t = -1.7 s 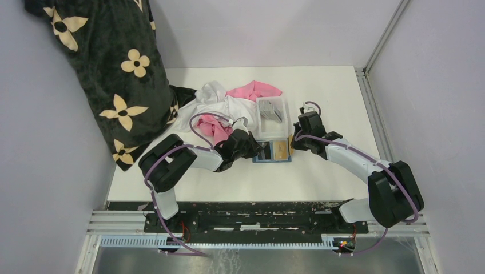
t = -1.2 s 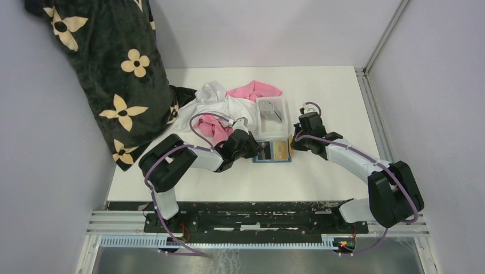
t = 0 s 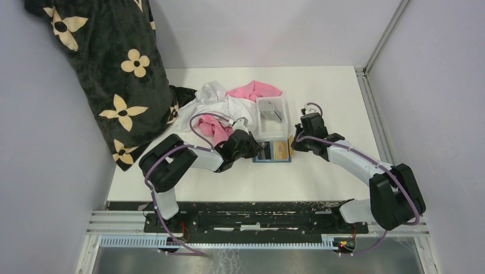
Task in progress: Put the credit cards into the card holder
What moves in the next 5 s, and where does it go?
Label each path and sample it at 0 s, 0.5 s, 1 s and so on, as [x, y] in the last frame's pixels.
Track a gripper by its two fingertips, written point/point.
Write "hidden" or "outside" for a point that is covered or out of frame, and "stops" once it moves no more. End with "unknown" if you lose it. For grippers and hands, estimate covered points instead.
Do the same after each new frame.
gold credit card: [292, 146] [292, 147] [293, 147] [293, 147] [293, 147] [293, 146] [291, 145] [287, 145] [281, 147] [277, 147] [278, 143]
robot's right gripper: [292, 145]/[292, 145] [292, 146]/[292, 146] [294, 146]/[294, 146] [294, 146]/[294, 146] [293, 146]/[293, 146] [292, 146]/[292, 146] [292, 145]/[292, 145] [290, 144]/[290, 144] [280, 146]/[280, 146] stops

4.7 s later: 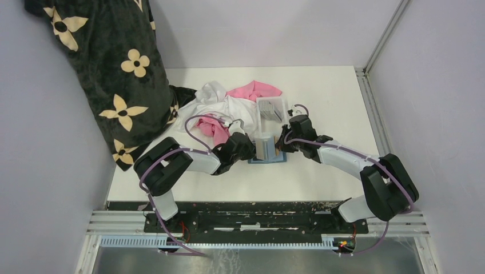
blue card holder: [268, 151] [259, 153] [254, 153] [251, 154] [250, 153] [250, 154] [253, 154] [256, 154] [257, 153] stops
gold credit card: [277, 146] [278, 139] [266, 146] [255, 150] [251, 150] [252, 151] [254, 151] [255, 149] [258, 148] stops
robot's left gripper: [256, 149]/[256, 149] [248, 151]/[250, 150] [242, 151]/[245, 150] [239, 151]/[242, 150] [238, 151]/[241, 150] [234, 152]/[238, 151] [230, 155]/[234, 154] [235, 153]/[236, 152] [238, 150]/[239, 150] stops
robot's right gripper: [275, 146]/[275, 146] [279, 138]/[279, 138] [266, 145]/[266, 145] [255, 148]/[255, 148] [252, 148]/[252, 148] [256, 147]/[256, 147] [258, 147]/[258, 147] [255, 147]/[255, 147] [261, 144]/[261, 144] stops

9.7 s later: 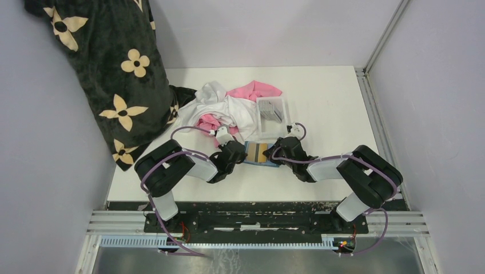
blue card holder: [262, 154] [265, 156] [268, 158] stops
robot's left gripper: [244, 148]/[244, 148] [246, 151]/[246, 151] [249, 154]/[249, 154] [250, 156]/[250, 156] [250, 158]/[250, 158] [247, 160]/[247, 160] [236, 159]/[236, 159] [241, 131]/[242, 131] [247, 126]/[248, 125] [250, 124]/[251, 124] [255, 122]/[255, 122]
robot's right gripper: [264, 153]/[264, 153] [256, 153]/[265, 155] [256, 156]/[268, 157] [253, 160]/[269, 158] [256, 160]/[267, 158] [251, 157]/[268, 153] [253, 140]/[271, 136] [261, 112]/[279, 109] [267, 108]/[282, 109] [266, 107]/[276, 109] [267, 107]/[273, 109]

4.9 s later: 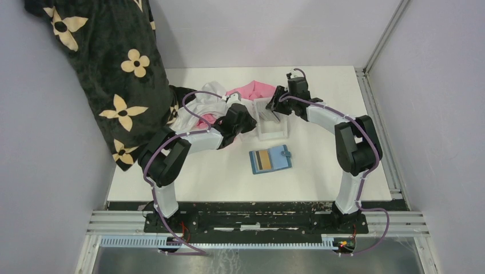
silver-white credit card: [274, 114] [274, 114] [274, 116] [274, 133] [274, 150] [272, 156] [269, 156] [268, 159] [268, 163] [265, 159] [266, 159]
robot's left gripper: [255, 122]/[255, 122] [255, 121]/[256, 121] [253, 119]/[254, 119] [258, 125]/[261, 125] [267, 142]/[269, 144] [268, 146]/[269, 148] [269, 150]/[269, 151] [267, 153]/[267, 153] [267, 157]/[267, 157] [262, 154]/[262, 154] [263, 154]/[263, 154]
robot's right gripper: [267, 107]/[273, 109] [271, 108]/[272, 108] [277, 108]/[277, 108] [284, 124]/[284, 124] [279, 148]/[279, 148] [278, 149]/[278, 149] [276, 147]/[276, 147] [274, 145]/[277, 146] [281, 141]/[289, 142] [287, 145]/[295, 146] [287, 146]/[295, 147]

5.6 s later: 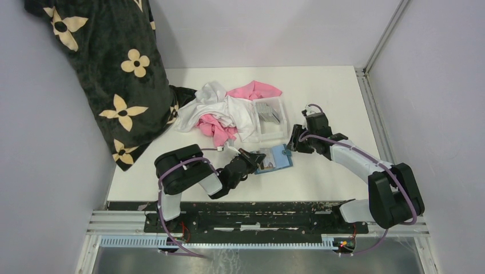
silver-white credit card: [267, 159] [267, 159] [268, 160] [269, 160] [269, 160] [270, 159] [272, 158] [275, 158] stops
robot's left gripper: [265, 154]/[265, 154] [264, 155]/[264, 155] [265, 156]/[265, 156] [266, 156]/[266, 156] [266, 156]/[266, 156] [267, 154]/[267, 154] [270, 154]/[270, 154] [273, 155]/[273, 155] [275, 156]/[275, 156] [274, 159]/[274, 159] [273, 159]/[273, 159]

